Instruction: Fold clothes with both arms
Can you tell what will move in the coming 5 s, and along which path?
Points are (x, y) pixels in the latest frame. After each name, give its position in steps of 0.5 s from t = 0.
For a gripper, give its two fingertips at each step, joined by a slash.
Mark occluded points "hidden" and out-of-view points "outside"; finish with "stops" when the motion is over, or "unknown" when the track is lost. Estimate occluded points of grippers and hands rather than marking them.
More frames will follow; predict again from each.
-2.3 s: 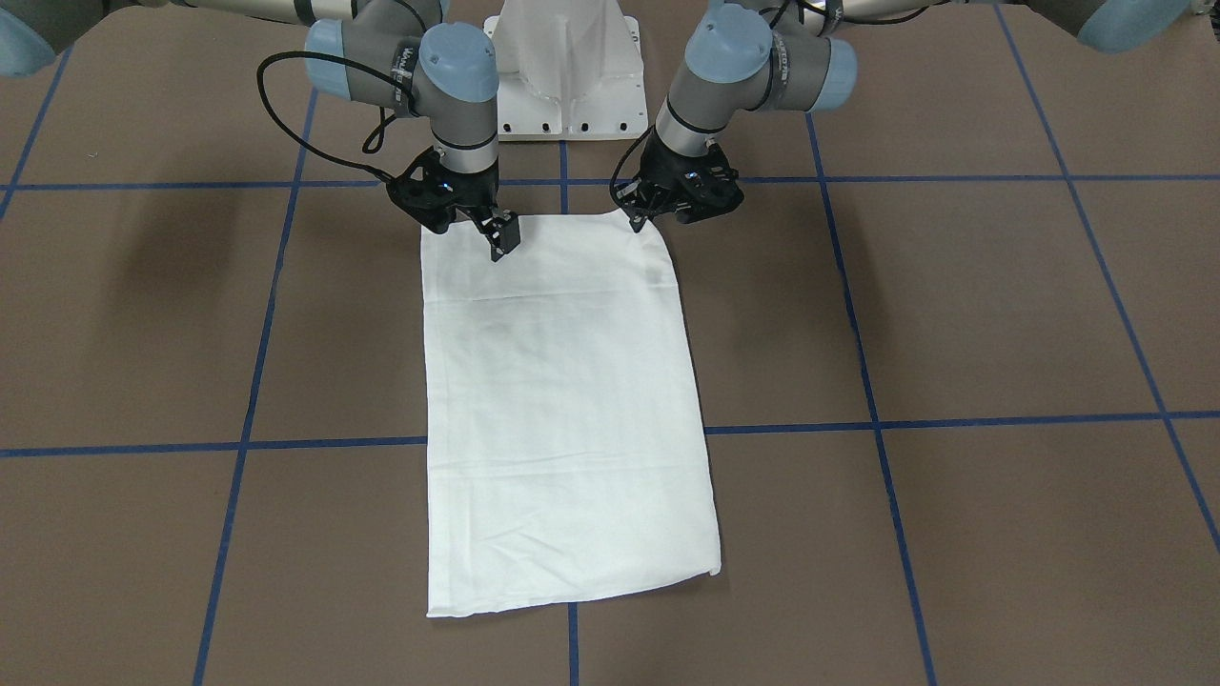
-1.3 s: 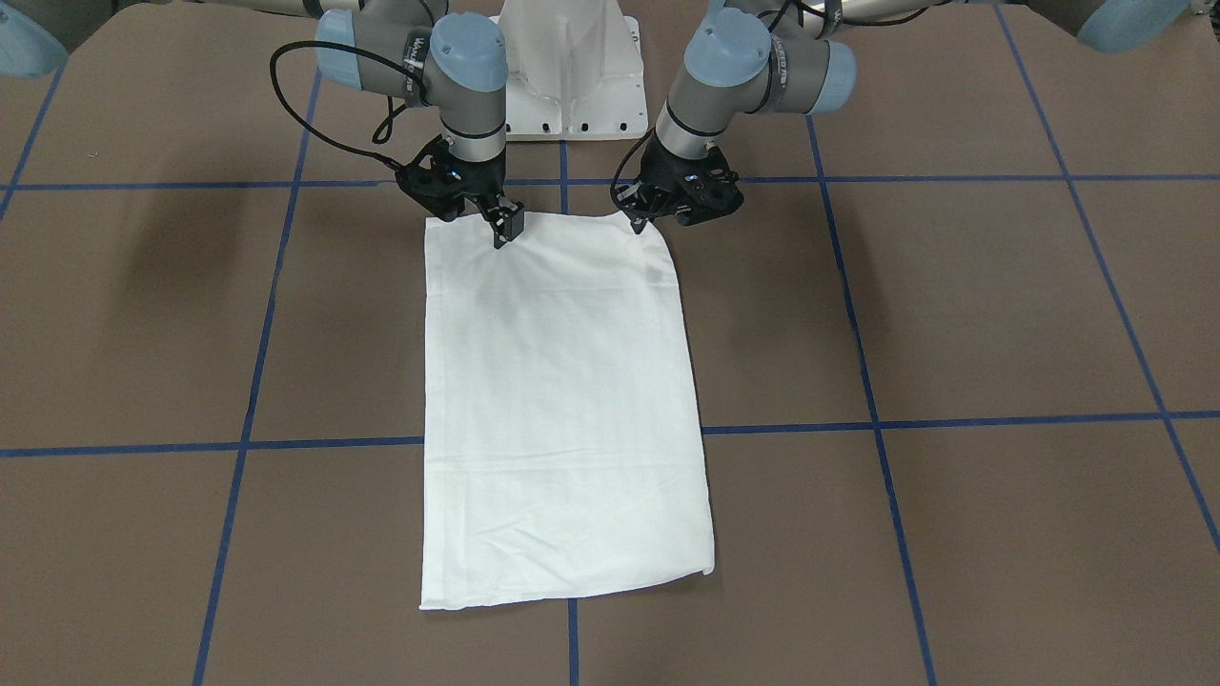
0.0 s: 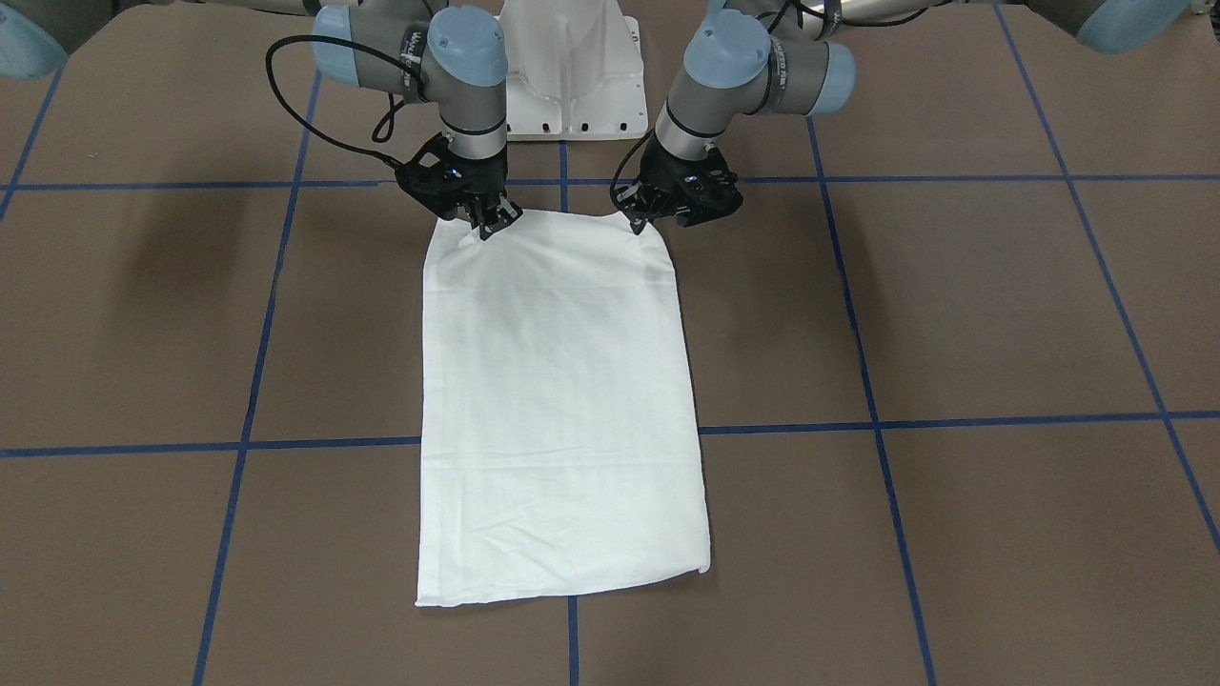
white garment: (559, 410) (562, 373) (565, 336) (569, 304) (572, 297) (576, 290) (580, 305) (583, 324) (585, 333) (587, 340) (587, 342)
robot's left gripper: (638, 232)/(634, 233) (629, 225)/(626, 226) (622, 175)/(618, 175) (610, 91)/(606, 92) (629, 78)/(626, 79) (644, 124)/(640, 125) (658, 201)/(655, 202) (679, 264)/(676, 265) (685, 306)/(682, 308) (693, 341)/(689, 343) (691, 349)/(687, 350)
robot's right gripper: (485, 238)/(480, 234) (487, 232)/(485, 231) (484, 199)/(482, 198) (495, 128)/(492, 126) (495, 130)/(493, 129) (488, 168)/(486, 166) (499, 222)/(497, 221) (514, 285)/(511, 284) (519, 319)/(516, 317) (530, 335)/(527, 334) (528, 343)/(524, 341)

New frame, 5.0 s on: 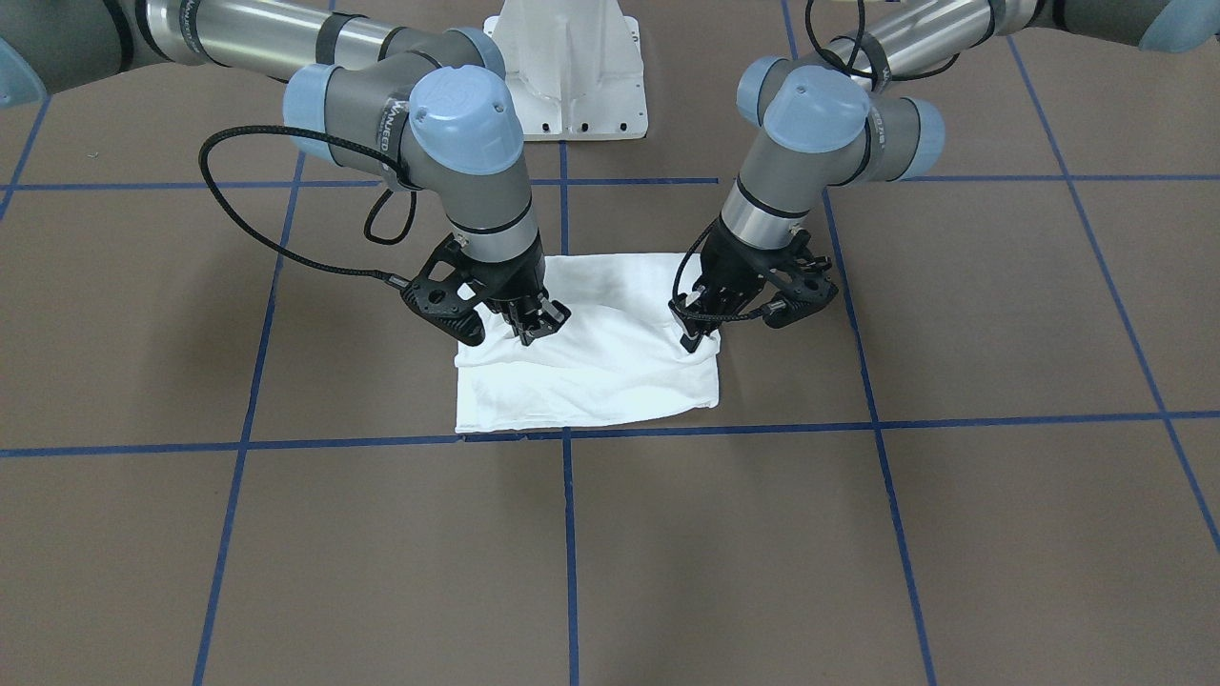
robot's left gripper: (691, 349)/(687, 350) (739, 365)/(709, 380) (813, 384)/(761, 411) (856, 399)/(799, 423) (880, 401)/(821, 424) (887, 404)/(829, 427) (898, 407)/(839, 429) (1013, 422)/(939, 426) (1218, 429)/(1124, 418) outside/(1163, 392) outside/(1174, 363)
robot's right gripper: (527, 342)/(524, 340) (538, 364)/(511, 349) (549, 369)/(487, 343) (584, 331)/(516, 325) (594, 327)/(528, 334) (610, 411)/(541, 418) (596, 464)/(522, 471) (419, 502)/(332, 516) (85, 499)/outside outside outside

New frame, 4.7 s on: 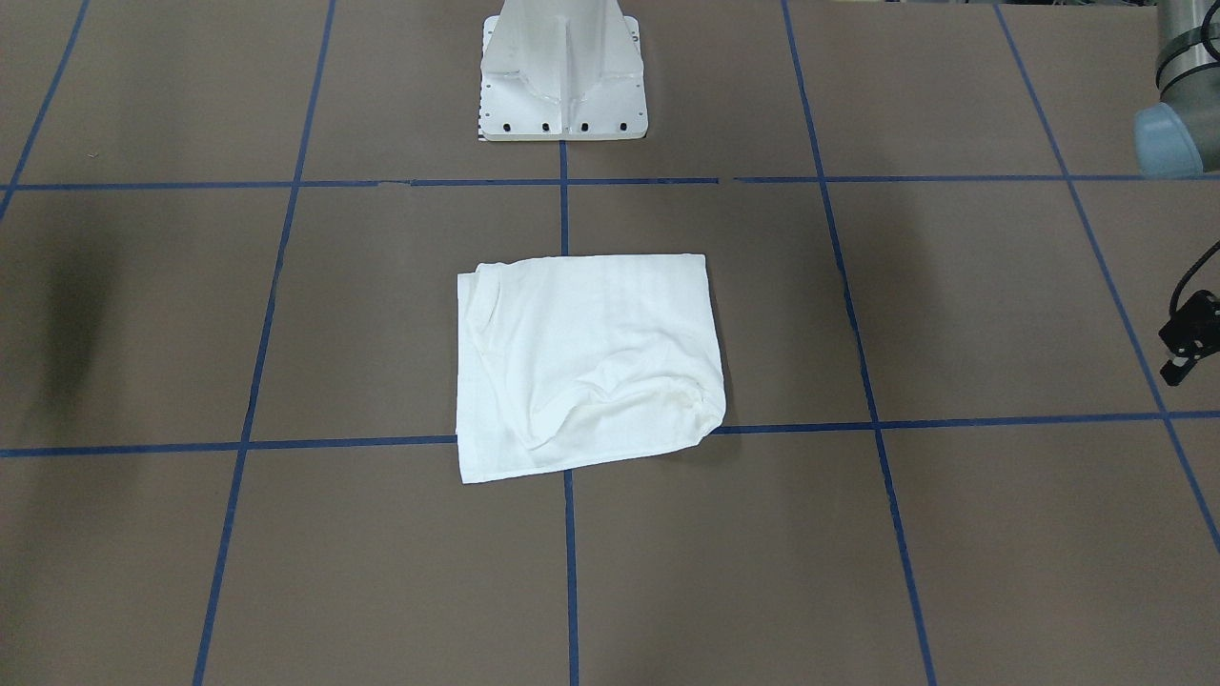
robot's left gripper: outside/(1171, 382) outside/(1190, 348) outside outside outside stops

